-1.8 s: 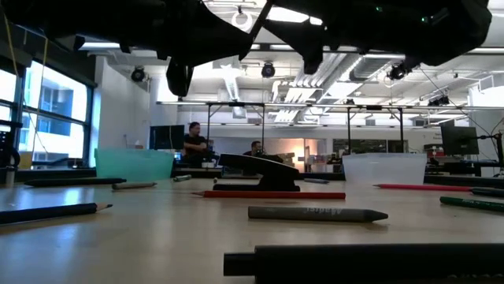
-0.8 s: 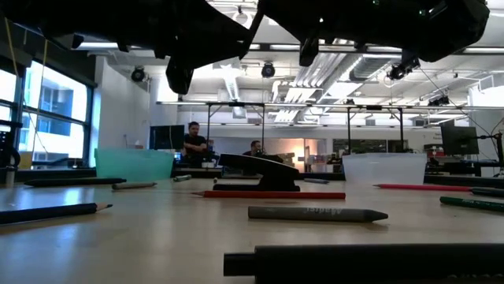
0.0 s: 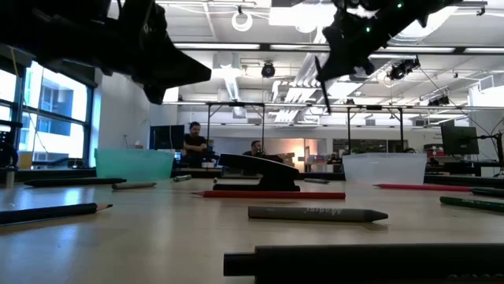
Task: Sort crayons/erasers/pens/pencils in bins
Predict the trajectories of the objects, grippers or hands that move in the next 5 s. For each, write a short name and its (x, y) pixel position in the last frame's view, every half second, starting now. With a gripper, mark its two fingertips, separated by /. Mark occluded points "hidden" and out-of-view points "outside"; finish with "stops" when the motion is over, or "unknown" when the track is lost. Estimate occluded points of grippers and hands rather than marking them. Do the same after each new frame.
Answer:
slim black pen: (323, 84) (360, 137) hidden hidden hidden hidden hidden hidden hidden hidden hidden
robot's left gripper: (213, 76)/(213, 75) (211, 67)/(211, 67) (209, 67)/(209, 67) (209, 69)/(209, 69) (209, 79)/(209, 79) (213, 91)/(213, 91) (215, 85)/(215, 85) (213, 84)/(213, 84) (213, 83)/(213, 83) (212, 79)/(212, 79) (212, 78)/(212, 78)
robot's right gripper: (320, 80)/(320, 80) (353, 134)/(354, 134) (370, 162)/(371, 161) (376, 168)/(377, 168) (375, 168)/(378, 167) (355, 134)/(356, 134) (346, 113)/(346, 113) (374, 135)/(374, 135) (403, 176)/(404, 175) (405, 189)/(405, 188) (406, 190)/(406, 190)

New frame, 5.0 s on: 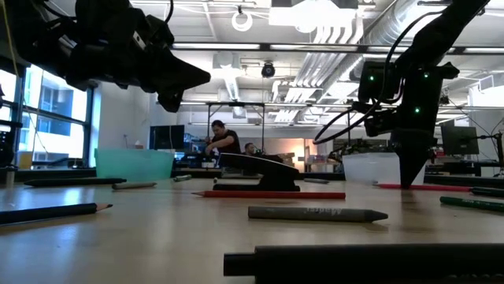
pink-red pencil: (425, 187) (384, 155) (343, 123) (309, 76) (275, 28) (279, 25) (283, 21) (285, 20) (285, 19) (285, 19) (277, 25)
robot's left gripper: (212, 78)/(212, 78) (212, 80)/(212, 80) (212, 79)/(212, 79) (224, 60)/(223, 57) (260, 53)/(260, 41) (287, 44)/(288, 32) (287, 43)/(288, 31) (289, 27)/(290, 15) (294, 15)/(295, 10) (294, 16)/(295, 8) (287, 18)/(287, 18)
robot's right gripper: (406, 190)/(406, 190) (390, 168)/(390, 168) (322, 104)/(322, 105) (277, 36)/(276, 37) (277, 2)/(277, 3) outside outside outside outside outside outside

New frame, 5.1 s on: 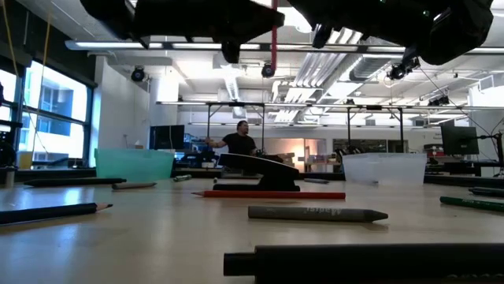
pink-red pencil: (275, 26) (213, 43) (171, 91) (154, 130) (148, 148) (146, 151) hidden hidden hidden hidden hidden
robot's left gripper: (281, 24)/(281, 24) (213, 56)/(213, 56) (166, 101)/(166, 101) (153, 140)/(153, 140) (141, 157)/(141, 157) (144, 156)/(147, 156) (148, 134)/(149, 134) (163, 74)/(163, 74) (161, 56)/(161, 56) (154, 48)/(154, 48) (153, 45)/(153, 45)
robot's right gripper: outside (273, 27)/(276, 35) (277, 80)/(278, 80) (277, 77)/(278, 77) (277, 77)/(277, 77) (277, 77)/(277, 77) (277, 77)/(277, 77) (278, 78)/(278, 78) (278, 78)/(278, 78) (286, 110)/(286, 110) (319, 84)/(318, 87)

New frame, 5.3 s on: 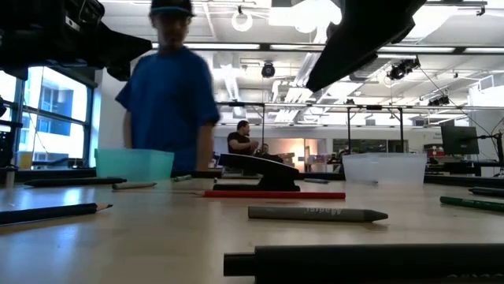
gray crayon: (317, 214) (317, 214) (317, 214) (317, 213) (322, 212) (328, 211) hidden hidden hidden hidden hidden
robot's right gripper: (315, 82)/(312, 89) (314, 154)/(306, 157) (341, 199)/(334, 194) (352, 225)/(343, 217) (370, 234)/(366, 231) (416, 192)/(414, 192) outside outside outside outside outside

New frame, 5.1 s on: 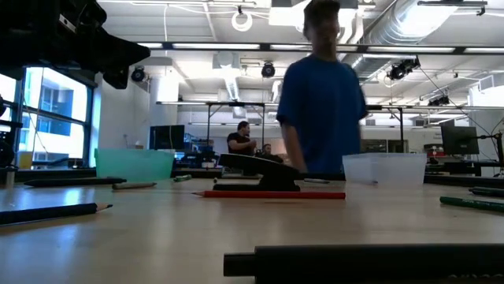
black pen with logo: (378, 263) (378, 263) (378, 263) (379, 263) (368, 233) (350, 184) (333, 135) (343, 87) (370, 106) (376, 136) hidden
robot's left gripper: (151, 52)/(151, 52) (150, 61)/(150, 61) (148, 74)/(148, 74) stops
robot's right gripper: outside outside outside outside outside outside (425, 149)/(422, 149) (389, 77)/(389, 77) (398, 104)/(399, 104) (402, 149)/(403, 149) (400, 157)/(401, 156)

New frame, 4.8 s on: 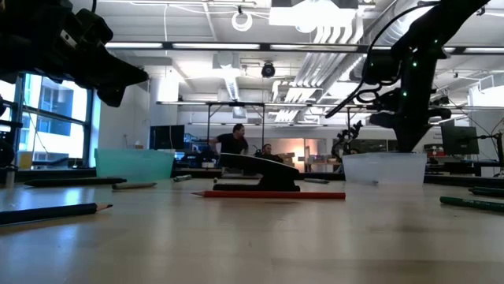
dark blue pencil: (49, 212) (49, 212) (49, 212) (49, 212) (49, 212) (49, 212) (49, 212) (49, 212) (46, 210) (39, 219) (57, 148)
robot's left gripper: (149, 77)/(149, 77) (149, 77)/(149, 77) (149, 77)/(149, 77) (145, 95)/(145, 95) (132, 107)/(132, 107) (75, 108)/(75, 108) outside outside outside outside (27, 155)/(27, 155)
robot's right gripper: (404, 153)/(405, 153) (396, 168)/(397, 167) (389, 164)/(396, 162) (337, 112)/(338, 112) (322, 71)/(322, 71) (322, 68)/(322, 68) (321, 62)/(321, 62) (321, 62)/(321, 62) (321, 58)/(321, 58) stops

